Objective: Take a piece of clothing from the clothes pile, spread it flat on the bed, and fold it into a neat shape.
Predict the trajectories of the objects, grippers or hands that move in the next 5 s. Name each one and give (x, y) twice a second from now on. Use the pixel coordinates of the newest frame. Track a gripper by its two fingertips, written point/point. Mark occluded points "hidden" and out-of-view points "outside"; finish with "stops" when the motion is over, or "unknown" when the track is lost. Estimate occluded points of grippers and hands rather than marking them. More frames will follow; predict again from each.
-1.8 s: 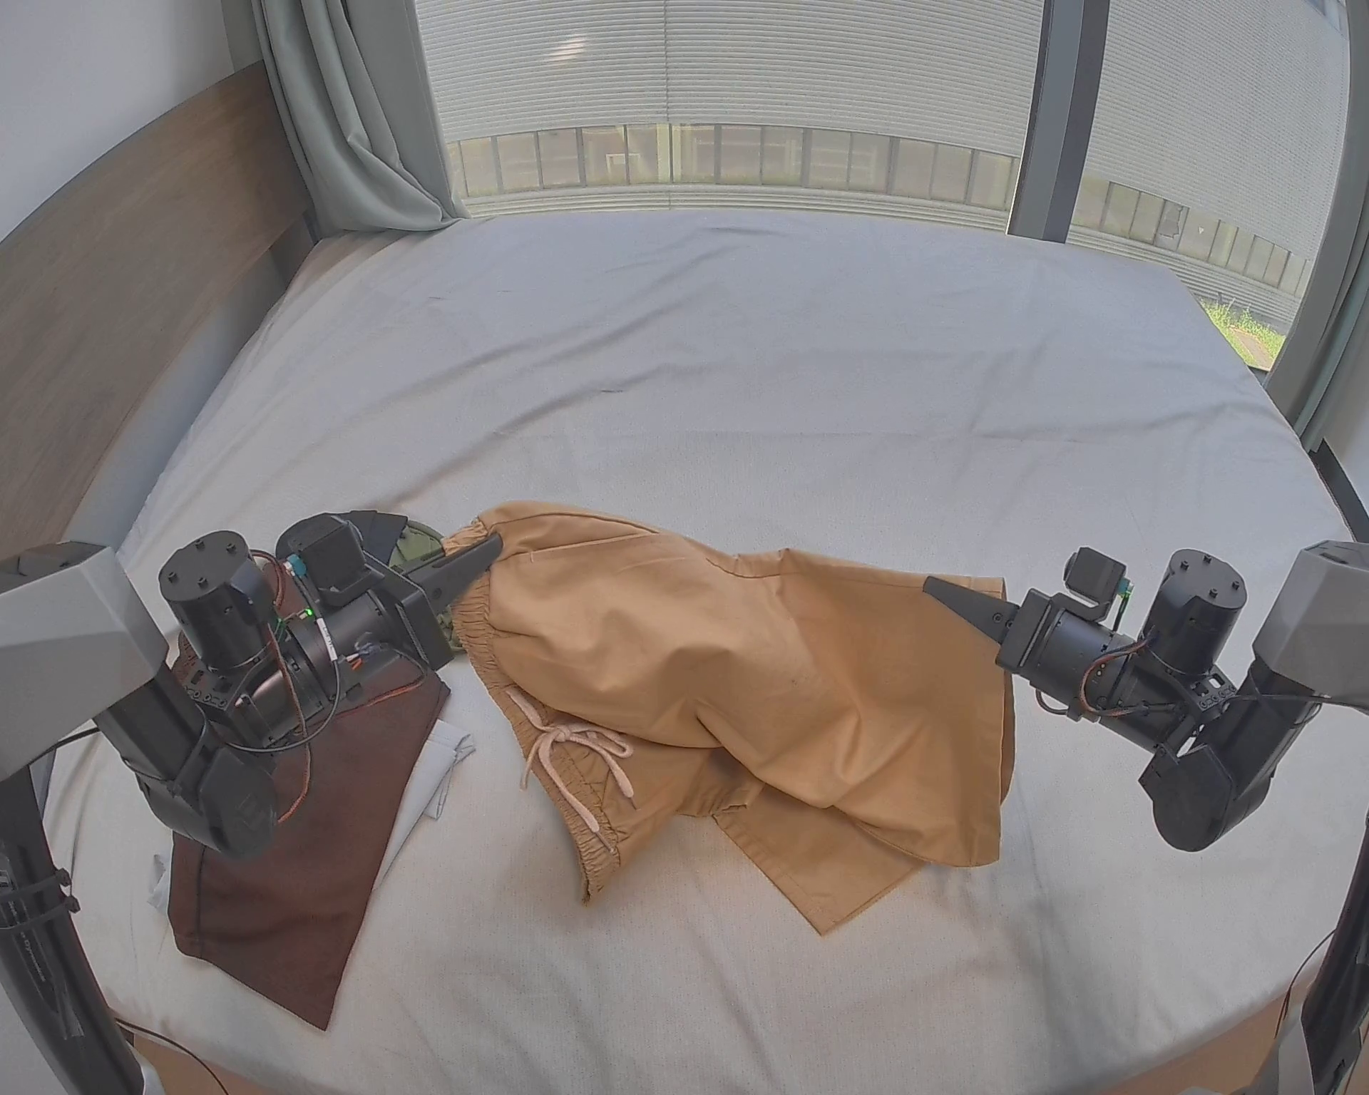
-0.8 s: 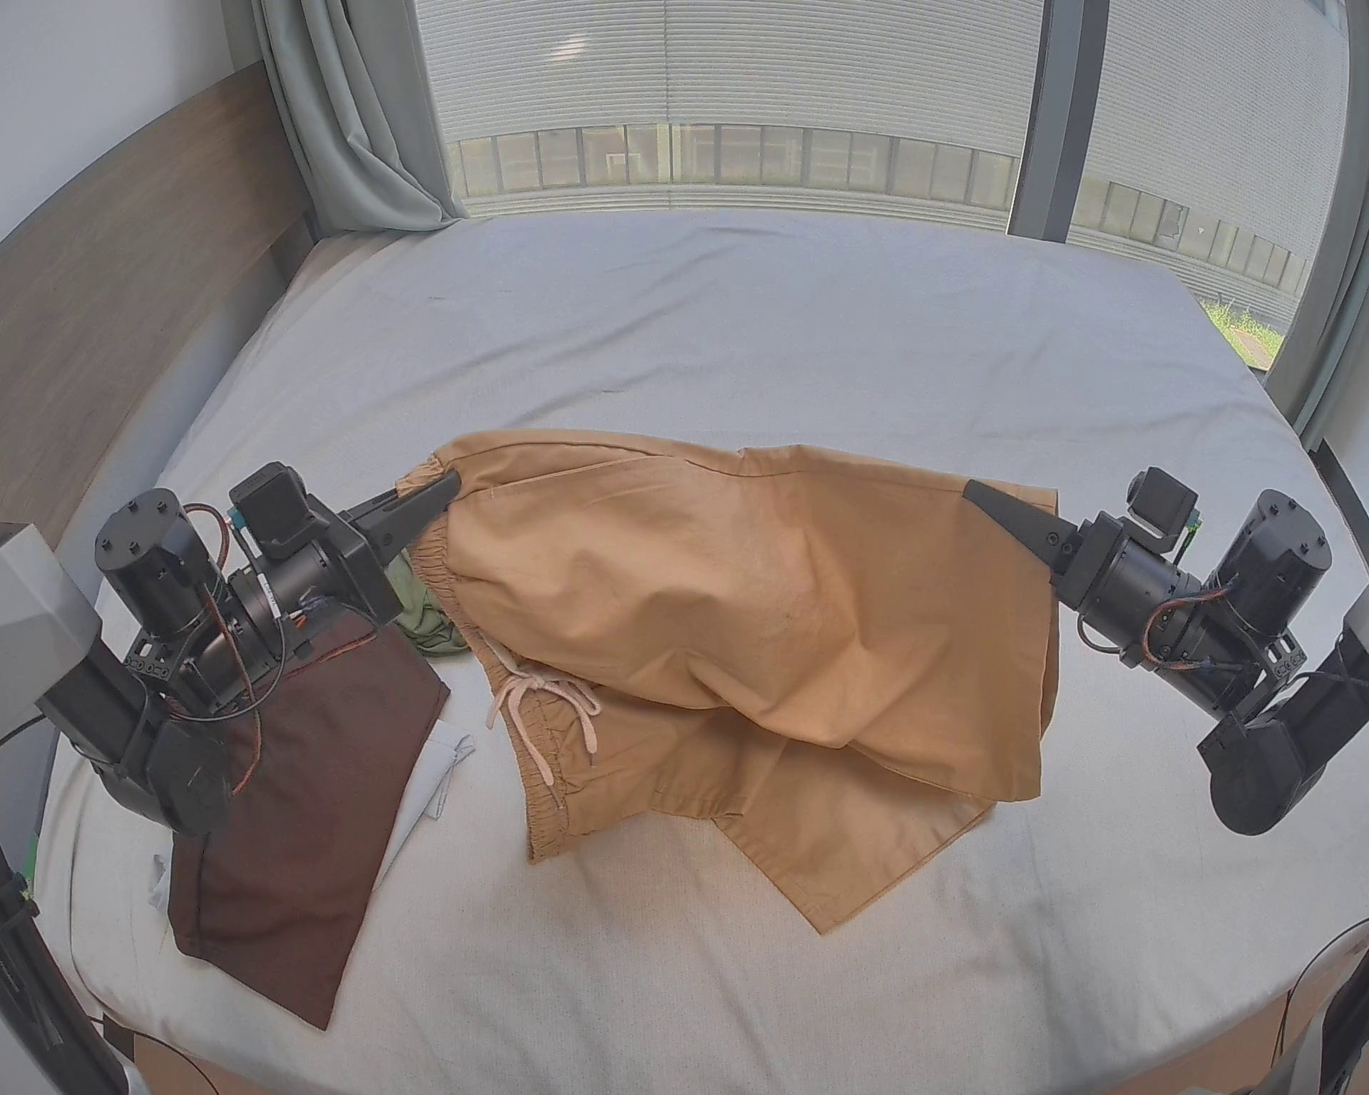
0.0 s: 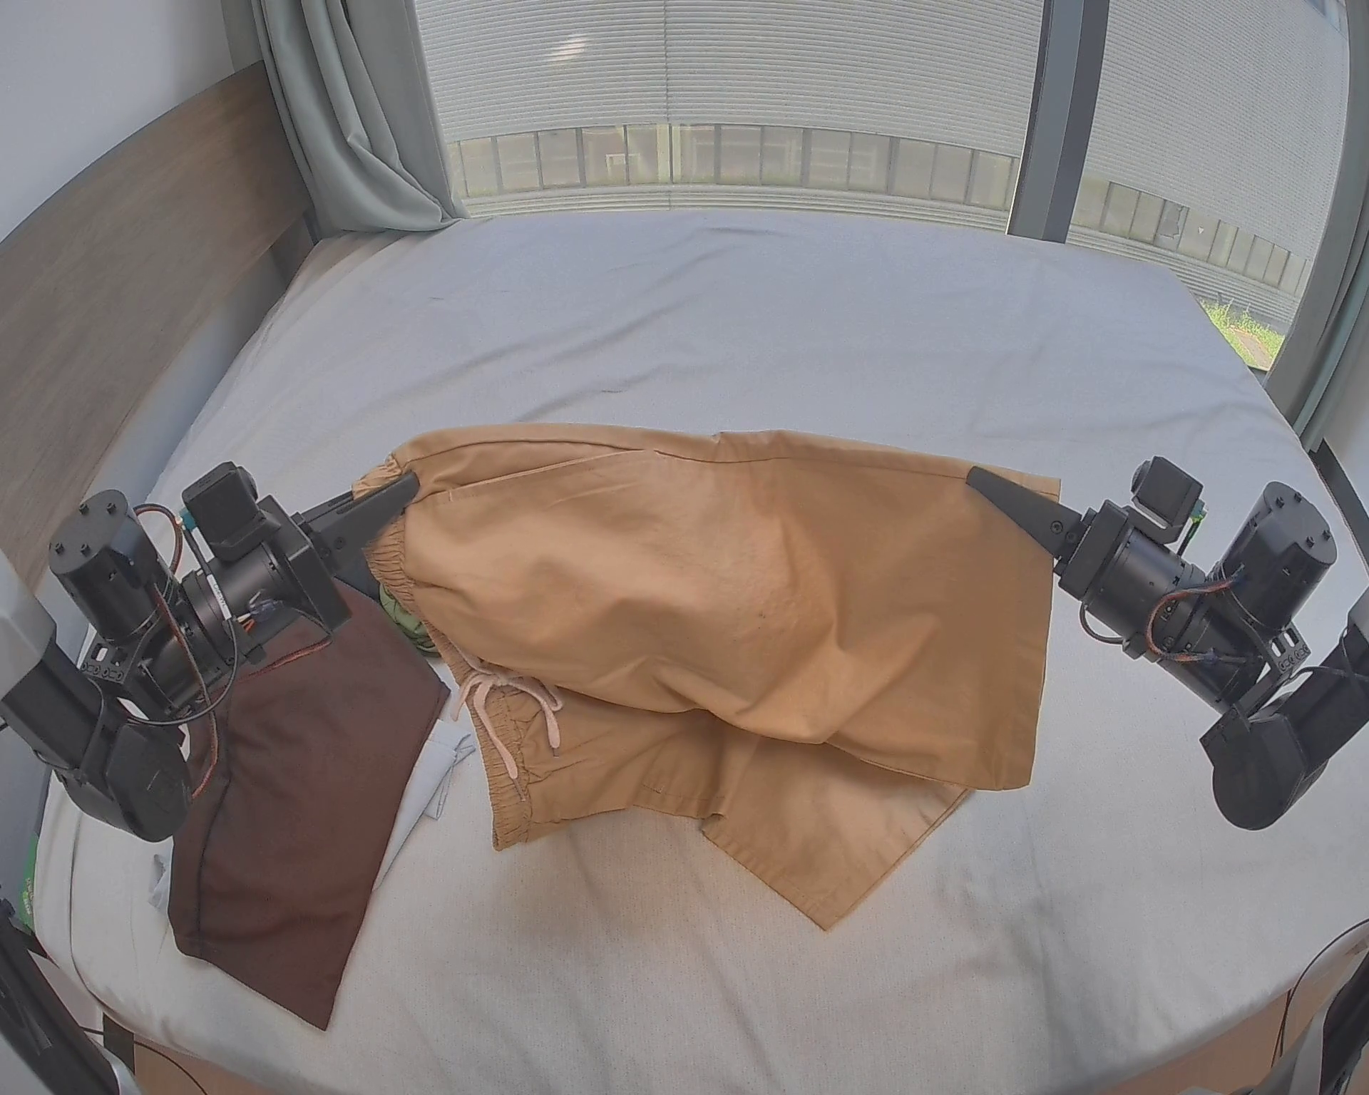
tan drawstring shorts: (732, 635) (737, 629) (742, 622) (744, 619) (746, 616) (746, 612) (743, 607) (739, 608) (735, 616) (734, 627) (732, 639)
robot's left gripper: (411, 483)/(415, 485) (431, 488)/(435, 490) (432, 487)/(436, 489) (428, 484)/(432, 485) (427, 482)/(430, 484) (426, 478)/(430, 479) (424, 451)/(427, 450) (443, 454)/(447, 453) (472, 445)/(476, 444) (482, 467)/(485, 465) (471, 483)/(511, 452)
robot's right gripper: (974, 471)/(975, 472) (999, 457)/(999, 458) (1022, 449)/(1023, 451) (1040, 444)/(1041, 445) (1051, 440)/(1052, 442) (1038, 444)/(1040, 446) (1020, 419)/(1021, 420) (998, 420)/(999, 421) (967, 434)/(969, 435) (944, 429)/(945, 429) (924, 432)/(954, 451)

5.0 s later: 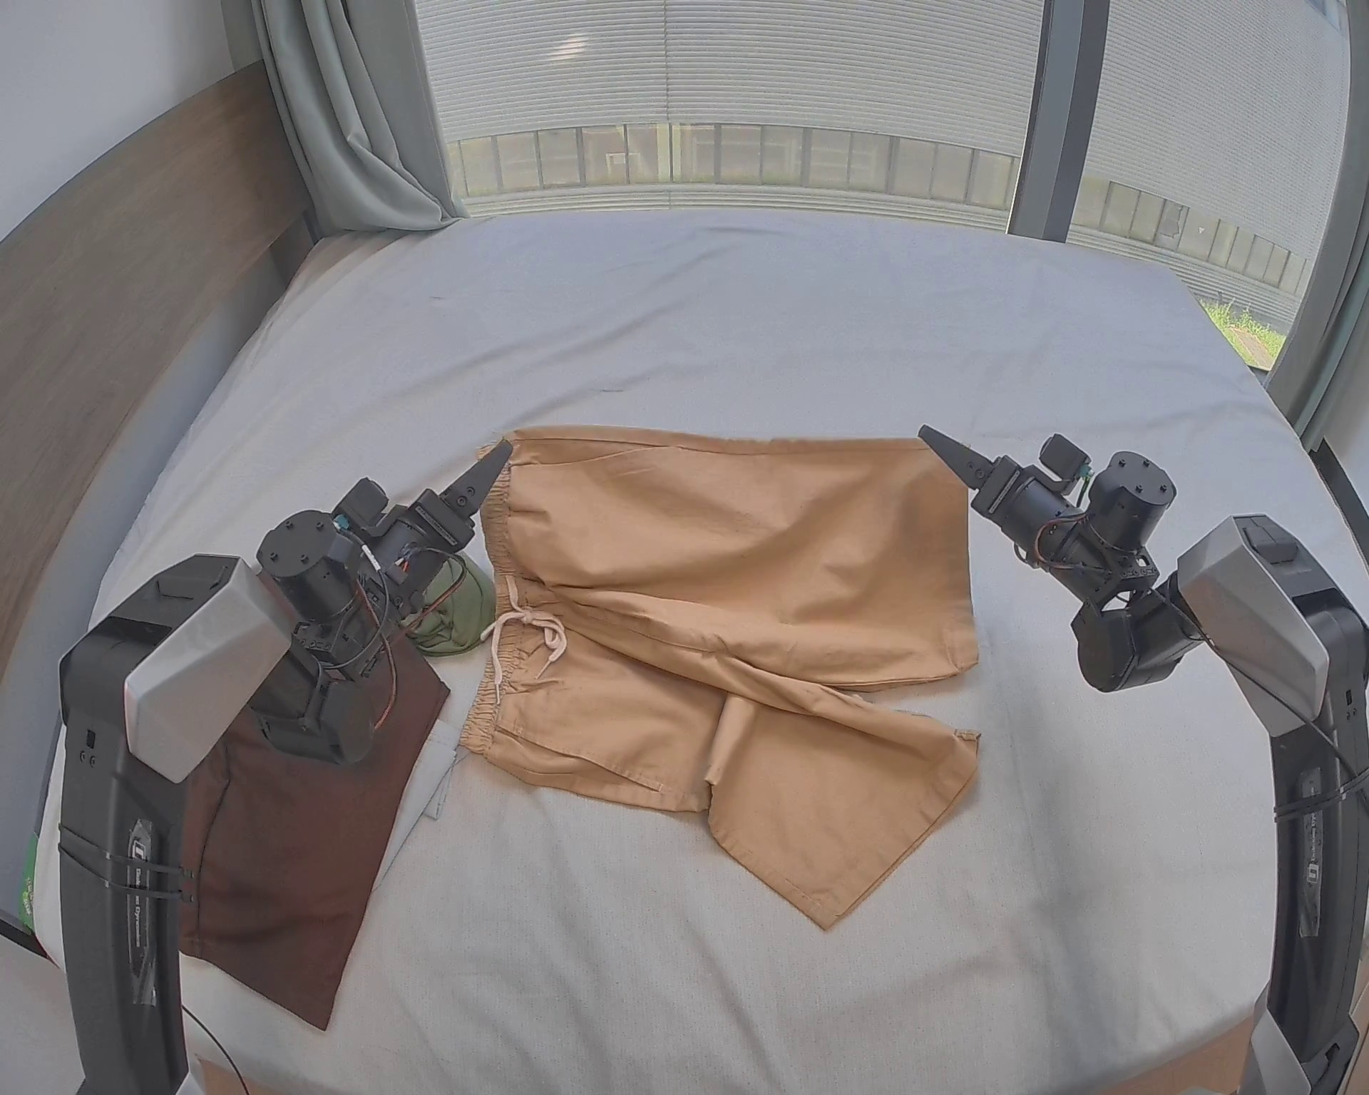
robot's left gripper: (471, 483)/(511, 452) (461, 525)/(504, 490) (436, 561)/(483, 539) (401, 602)/(454, 619) (414, 641)/(466, 656) (435, 699)/(486, 702) (436, 710)/(490, 705) (455, 731)/(509, 726) (470, 739)/(524, 725) (486, 736)/(527, 726) (497, 745)/(501, 744)
robot's right gripper: (924, 432)/(954, 451) (937, 485)/(972, 506) (952, 537)/(991, 554) (949, 588)/(993, 591) (965, 574)/(1009, 577) (967, 580)/(1010, 584) (965, 583)/(1008, 587) (962, 589)/(1006, 593) (957, 596)/(1004, 595) (955, 599)/(1002, 598) (953, 621)/(1000, 619)

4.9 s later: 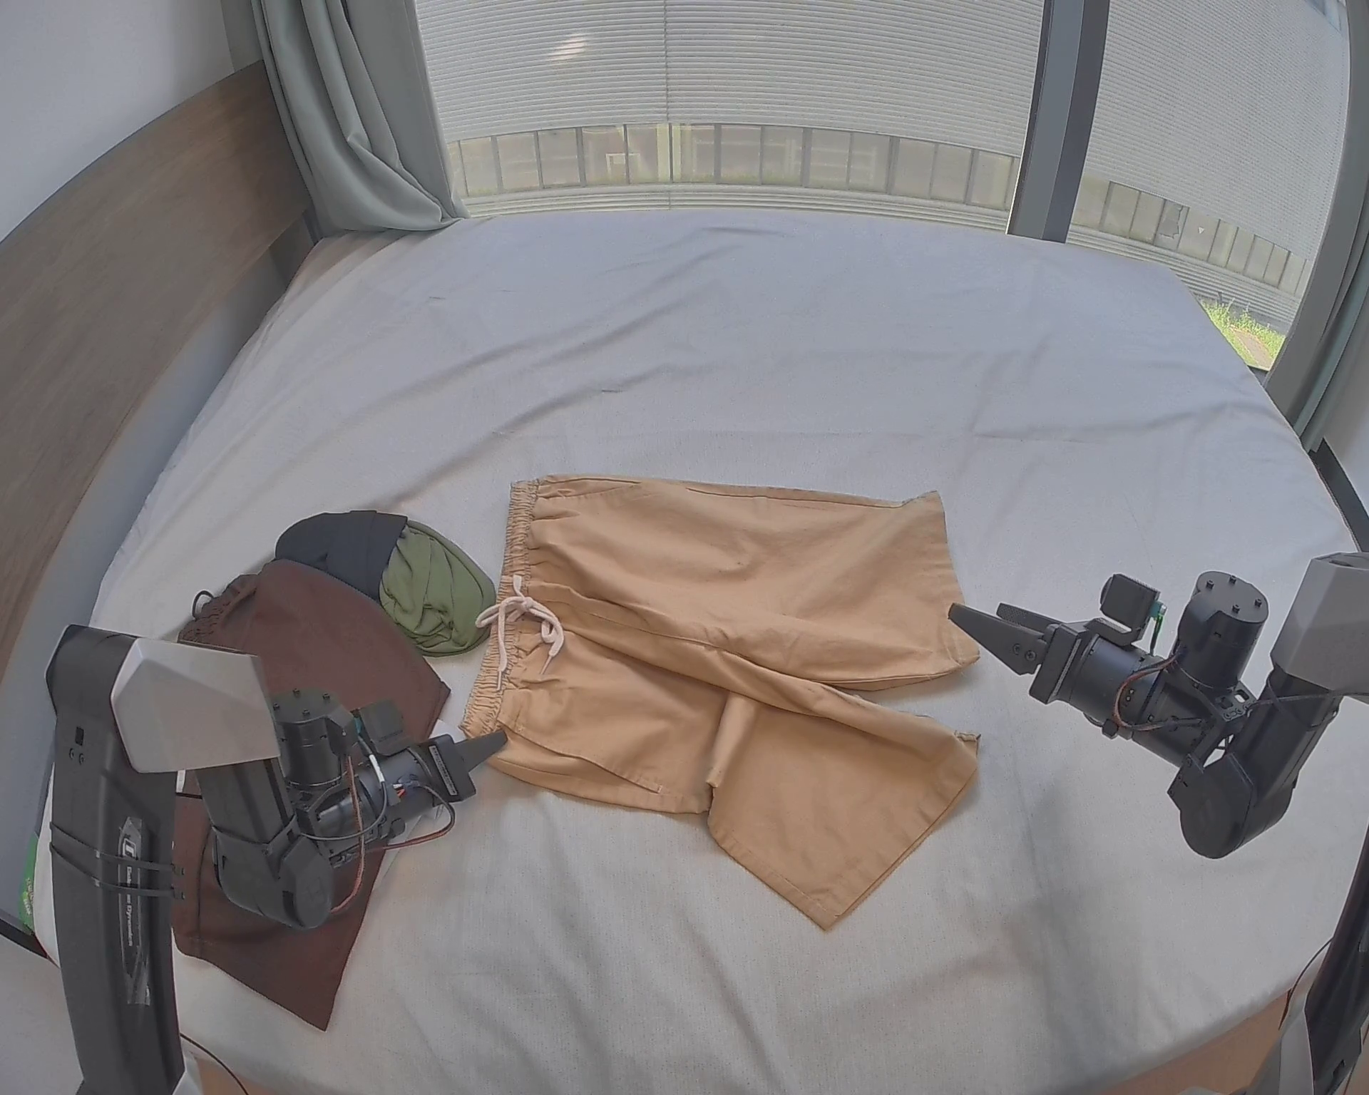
robot's left gripper: (502, 740)/(506, 739) (475, 744)/(478, 743) stops
robot's right gripper: (954, 608)/(1001, 607) (949, 689)/(999, 681) (949, 731)/(995, 743) (935, 729)/(976, 756) (956, 718)/(959, 720) (980, 654)/(981, 656) (979, 647)/(981, 649) (966, 651)/(984, 661) (946, 719)/(996, 727) (918, 814)/(973, 809) (899, 862)/(952, 851)

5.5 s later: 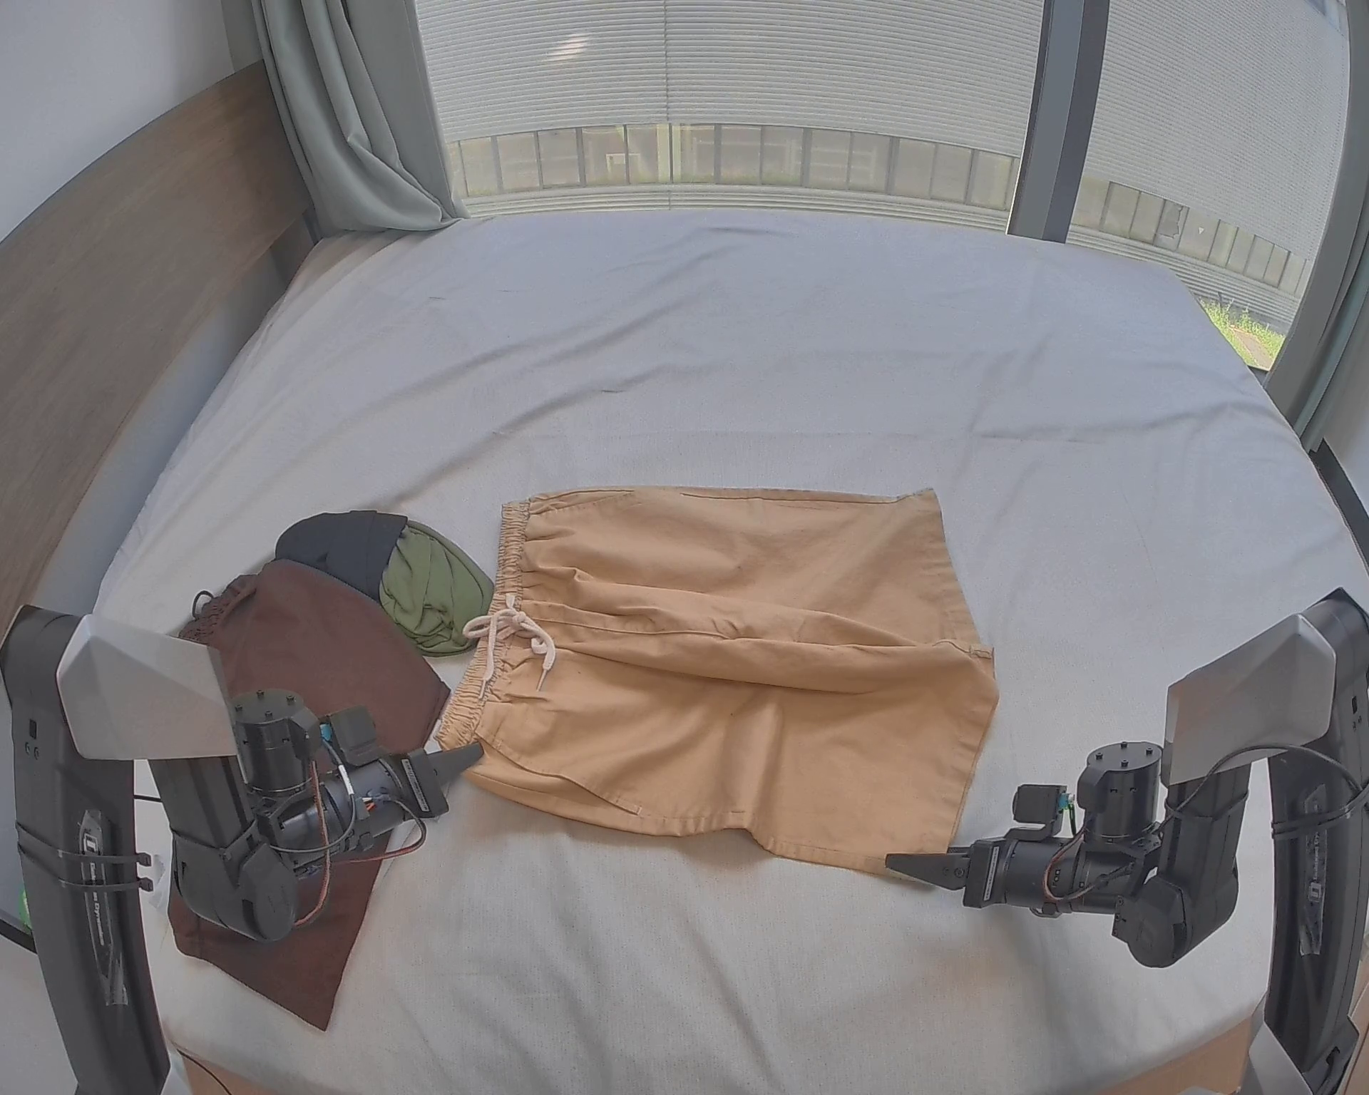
tan drawstring shorts: (729, 672) (728, 676) (725, 689) (726, 702) (728, 714) (729, 724) stops
robot's left gripper: (477, 751)/(481, 751) (475, 755)/(479, 755) (464, 800)/(467, 801) (455, 817)/(459, 818) (458, 842)/(462, 844) (457, 860)/(461, 862) (440, 842)/(494, 869) (438, 840)/(489, 873) (448, 848)/(486, 868) (465, 857)/(469, 860) (465, 857)/(469, 860)
robot's right gripper: (889, 857)/(933, 852) (921, 844)/(924, 844) (957, 842)/(960, 841) (971, 885)/(974, 883) (974, 902)/(977, 901) (975, 910)/(978, 908) (952, 919)/(998, 895) (946, 919)/(1002, 890) (945, 917)/(1001, 887) (941, 921)/(996, 890) (946, 925)/(991, 901)

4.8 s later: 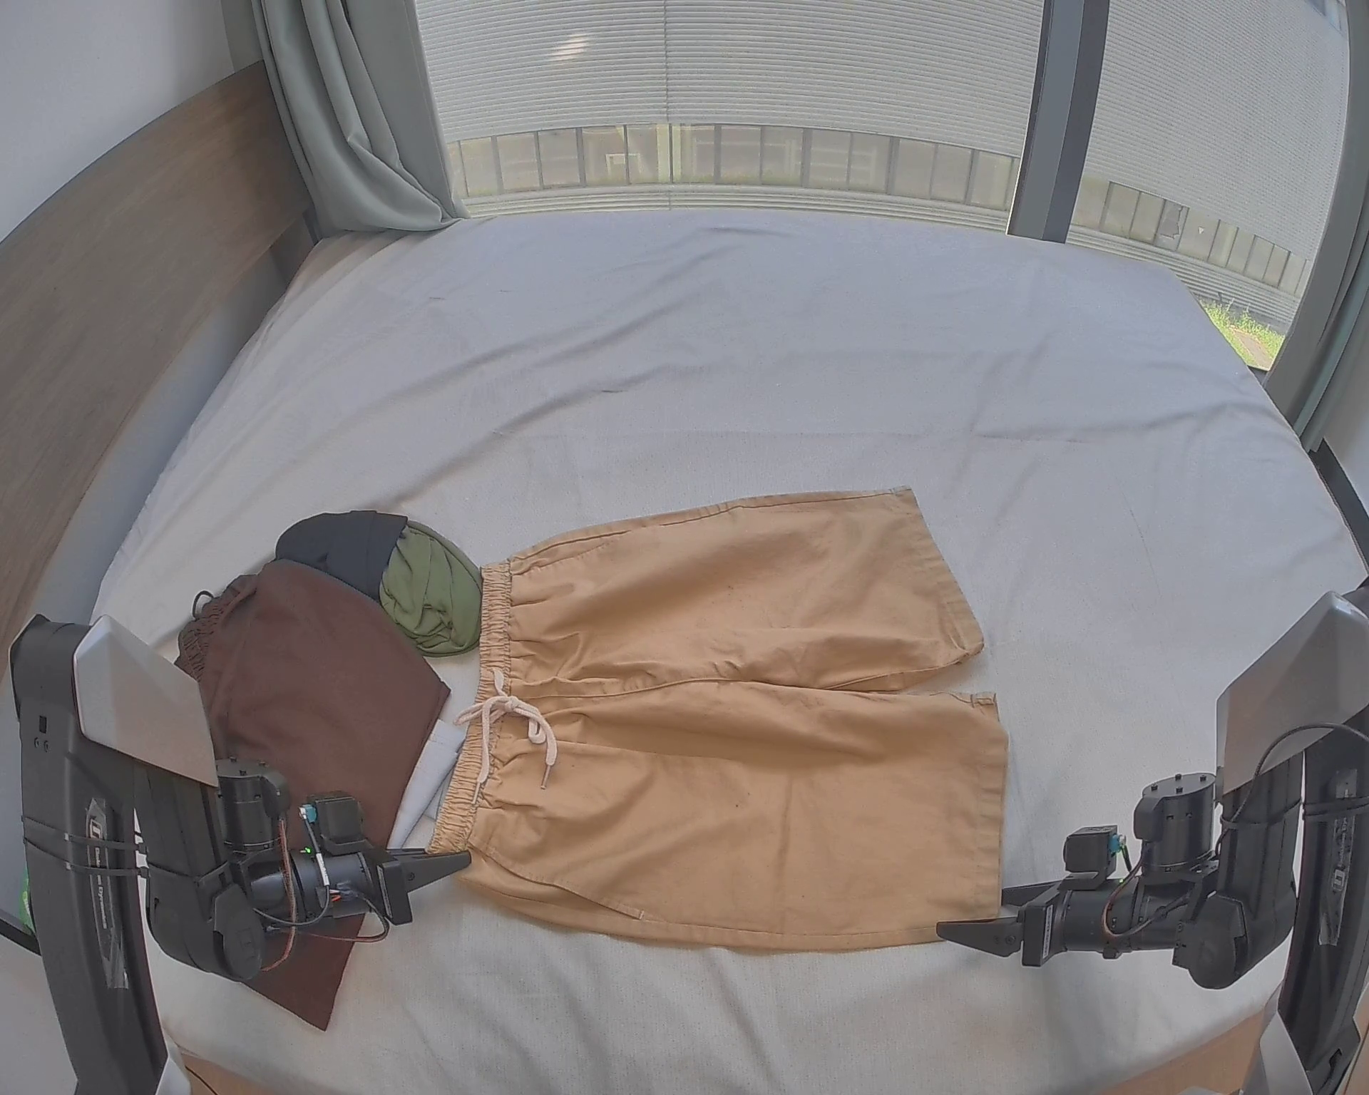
tan drawstring shorts: (729, 727) (729, 727) (729, 736) (729, 759) (729, 768) (729, 776) (727, 762) (725, 749) (723, 729) (722, 710) (725, 691)
robot's left gripper: (465, 858)/(469, 860) (465, 858)/(469, 860) (463, 889)/(466, 891) (450, 920)/(454, 924) (450, 950)/(453, 953) (451, 962)/(454, 965) (463, 911)/(466, 914) (473, 842)/(476, 845) (472, 812)/(475, 815) (464, 779)/(467, 781) (456, 760)/(459, 762)
robot's right gripper: (940, 925)/(996, 895) (968, 916)/(971, 914) (974, 931)/(978, 929) (985, 955)/(988, 953) (991, 958)/(994, 955) (993, 957)/(996, 955) (979, 913)/(982, 911) (979, 833)/(981, 830) (987, 784)/(989, 783) (1001, 725)/(1003, 724) (1006, 682)/(1008, 681)

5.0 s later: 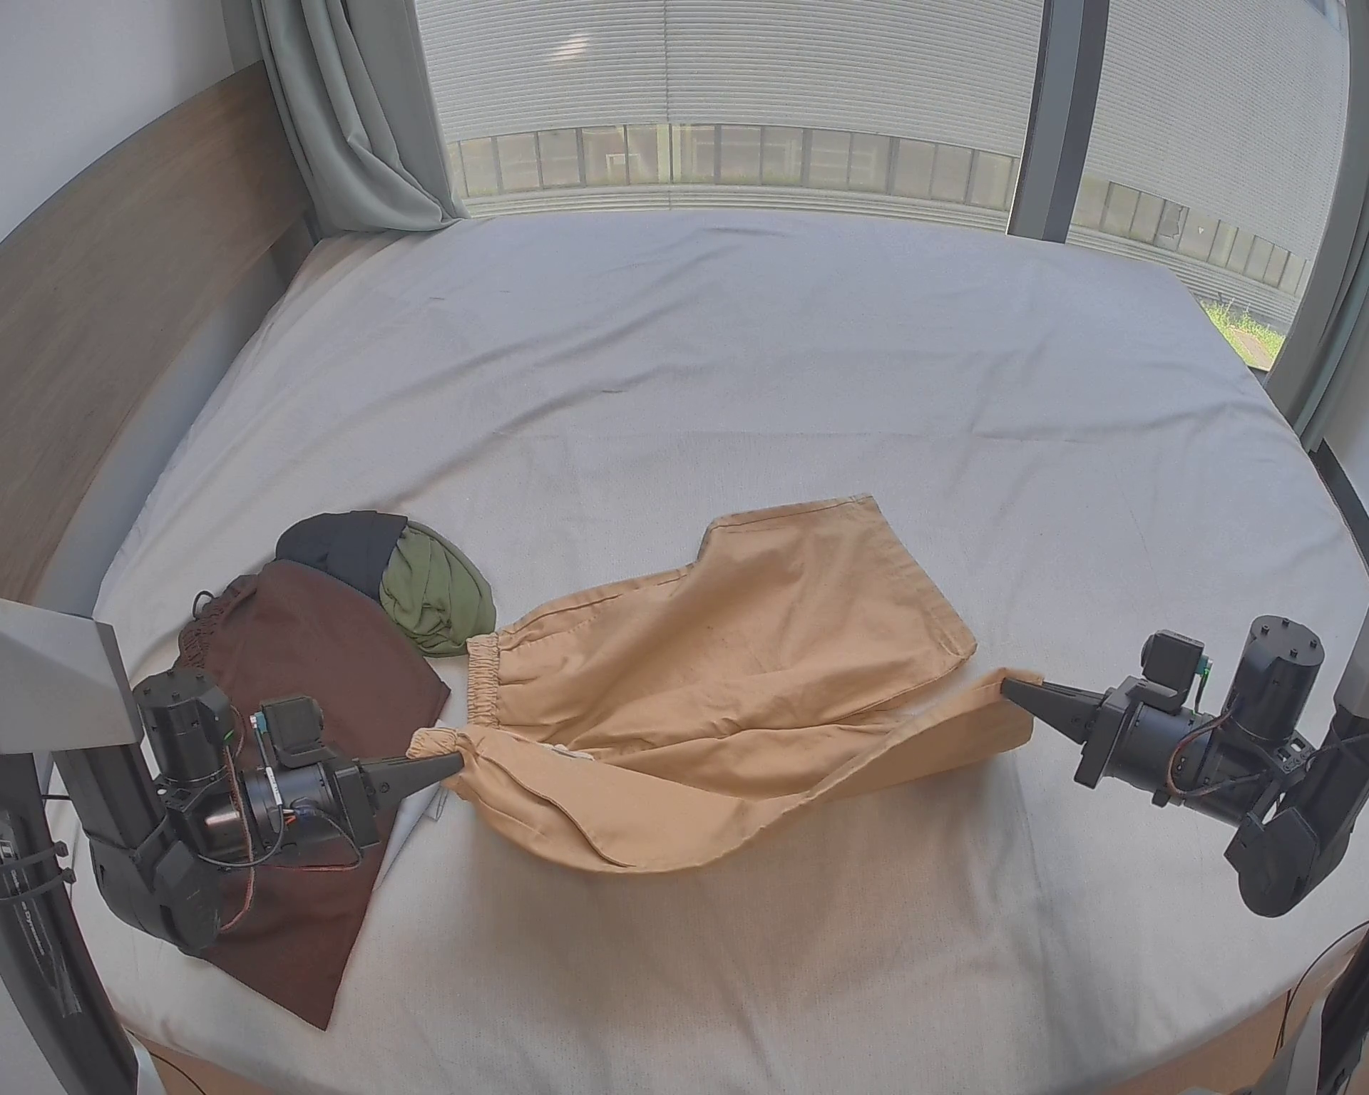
tan drawstring shorts: (725, 691) (727, 678) (731, 667) (733, 655) (734, 640) (735, 636) (733, 638) (729, 641) (725, 644) (718, 641) (712, 639)
robot's left gripper: (456, 760)/(459, 762) (449, 743)/(452, 744) (438, 713)/(441, 713) (430, 679)/(433, 678) (423, 653)/(426, 651) (430, 638)/(433, 636) (450, 642)/(453, 639) (463, 646)/(466, 644) (468, 642)/(472, 639) (437, 637)/(486, 605) (431, 616)/(479, 582)
robot's right gripper: (1006, 682)/(1008, 681) (1007, 651)/(1009, 650) (999, 603)/(1001, 602) (982, 537)/(984, 537) (964, 485)/(966, 486) (937, 473)/(940, 474) (918, 488)/(921, 488) (909, 499)/(911, 500) (905, 511)/(908, 511) (878, 538)/(927, 549) (880, 569)/(933, 580)

